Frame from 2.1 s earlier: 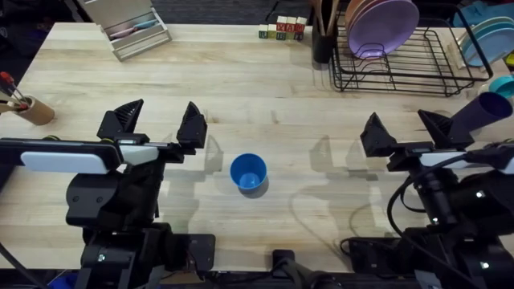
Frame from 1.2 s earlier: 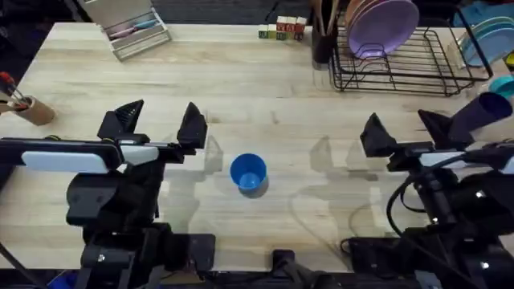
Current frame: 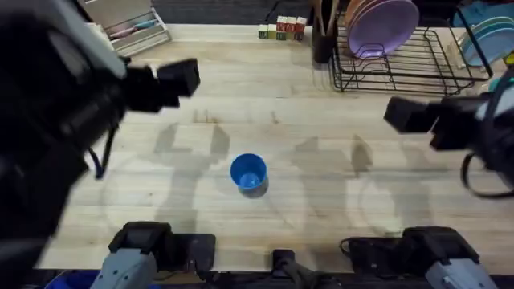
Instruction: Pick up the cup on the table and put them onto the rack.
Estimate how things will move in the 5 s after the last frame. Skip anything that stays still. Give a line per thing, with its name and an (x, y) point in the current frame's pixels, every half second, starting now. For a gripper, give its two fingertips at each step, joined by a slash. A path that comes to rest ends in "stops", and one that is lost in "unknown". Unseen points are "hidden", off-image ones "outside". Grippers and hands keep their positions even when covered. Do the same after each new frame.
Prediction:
dark purple cup: (480, 113) (480, 113) (480, 113) (480, 113) (480, 113) (480, 113) (479, 113) (474, 111) (465, 76) (443, 14) (369, 39)
left gripper: (128, 60)/(195, 62) (135, 26)/(193, 24) stops
right gripper: (390, 103)/(448, 101) (400, 50)/(455, 48) (419, 60)/(471, 64) (438, 69)/(487, 80) (452, 76)/(498, 94) (445, 76)/(489, 99) (442, 88)/(479, 105) (464, 95)/(477, 103) (463, 61)/(472, 66) (448, 4)/(458, 6) (359, 34)/(366, 38)

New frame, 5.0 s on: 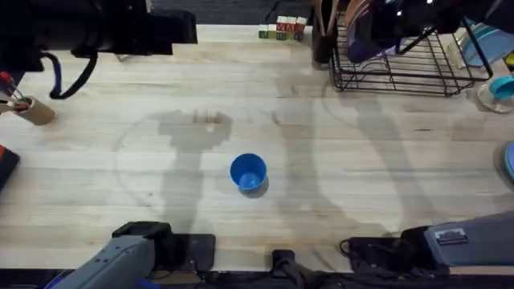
dark purple cup: (369, 39) (361, 52) (356, 57) (352, 61) (350, 63) stops
right gripper: (359, 34)/(366, 38) (353, 46)/(360, 50) (347, 51)/(354, 55) (342, 54)/(350, 58) (339, 56)/(346, 60) (336, 56)/(344, 60) (334, 53)/(345, 58) (333, 48)/(346, 54) (333, 39)/(349, 45) (319, 52)/(337, 46) (287, 99)/(306, 75)

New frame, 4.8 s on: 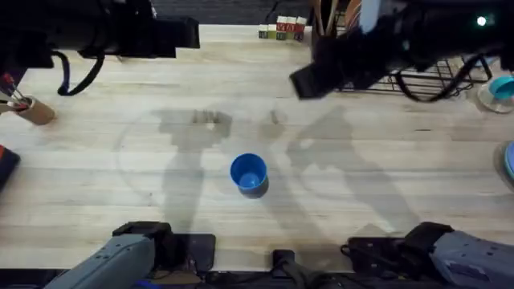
blue cup: (248, 173) (248, 173) (248, 173) (248, 173) (248, 172) (250, 171) (262, 159) (309, 101) (357, 43) (382, 12) (374, 20)
left gripper: (139, 30)/(197, 29) (139, 30)/(196, 29) (139, 30)/(196, 29) (134, 29)/(191, 28) (107, 28)/(166, 24) (85, 31)/(144, 22) (89, 30)/(148, 23) (109, 30)/(167, 26) (129, 30)/(187, 28) (154, 31)/(211, 33) (181, 32)/(237, 39)
right gripper: (294, 85)/(315, 61) (276, 119)/(292, 96) (258, 154)/(270, 131) (243, 182)/(252, 159) (242, 182)/(253, 159) (239, 176)/(250, 159) (247, 161)/(251, 154) outside outside outside (392, 11)/(397, 5)

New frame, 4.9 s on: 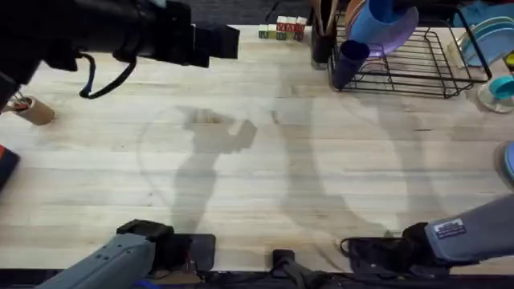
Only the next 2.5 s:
blue cup: (374, 18) (371, 24) (367, 30) (362, 38) (353, 53) (353, 53)
right gripper: (393, 10)/(398, 3) (387, 16)/(393, 10) (382, 23)/(388, 18) (375, 31)/(382, 28) (370, 35)/(382, 34) (366, 35)/(385, 37)

